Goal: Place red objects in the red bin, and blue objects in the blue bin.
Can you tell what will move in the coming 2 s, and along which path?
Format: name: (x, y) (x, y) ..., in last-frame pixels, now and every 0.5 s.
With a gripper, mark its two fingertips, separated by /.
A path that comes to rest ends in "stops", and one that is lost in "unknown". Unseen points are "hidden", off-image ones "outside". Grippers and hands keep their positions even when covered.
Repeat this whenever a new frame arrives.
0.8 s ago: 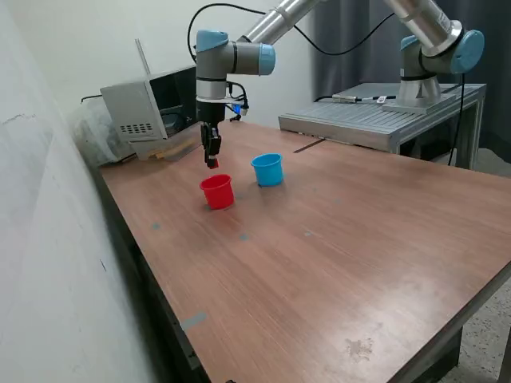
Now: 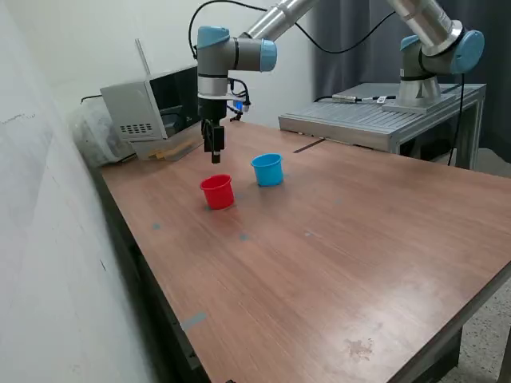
gripper: (208, 153)/(215, 163) (267, 85)/(285, 89) (358, 10)/(389, 6) (400, 0)/outside (406, 3)/outside

